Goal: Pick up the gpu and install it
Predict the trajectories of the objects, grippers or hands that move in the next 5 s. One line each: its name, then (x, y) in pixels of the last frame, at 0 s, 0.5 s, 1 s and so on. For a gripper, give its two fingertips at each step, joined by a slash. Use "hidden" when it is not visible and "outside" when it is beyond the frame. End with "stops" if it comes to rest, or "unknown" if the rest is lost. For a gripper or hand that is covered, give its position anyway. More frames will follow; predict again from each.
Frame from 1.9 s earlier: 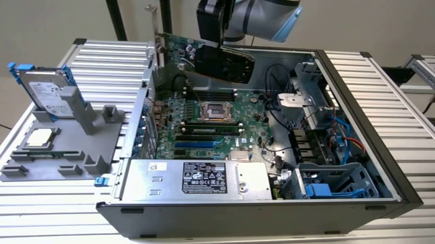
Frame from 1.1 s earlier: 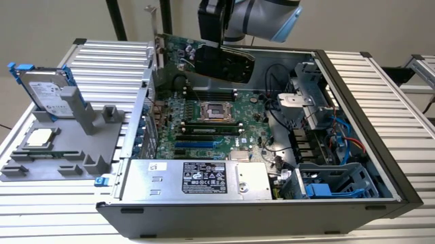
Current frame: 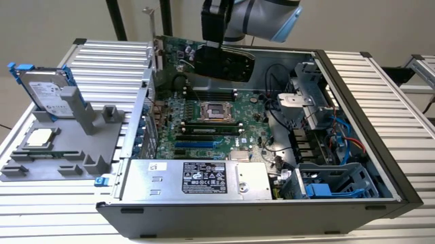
green graphics card with black cooler: (204, 58) (204, 58) (203, 58) (203, 59) (203, 59) (205, 62) (205, 66) (205, 69) (205, 71) stops
gripper: (216, 56)/(216, 56) (216, 56)/(216, 56) (216, 56)/(216, 56) (216, 56)/(216, 56) (216, 57)/(216, 57) (218, 59)/(218, 59) (218, 62)/(218, 62) (217, 66)/(217, 66) (217, 68)/(217, 68) stops

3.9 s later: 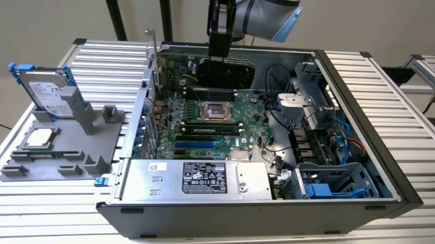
green graphics card with black cooler: (205, 71) (205, 72) (205, 73) (205, 74) (205, 76) (205, 77) (205, 78) stops
gripper: (217, 68)/(217, 68) (217, 68)/(217, 68) (217, 69)/(217, 69) (217, 71)/(217, 71) (218, 72)/(218, 72) (218, 74)/(218, 74) (218, 75)/(218, 75) stops

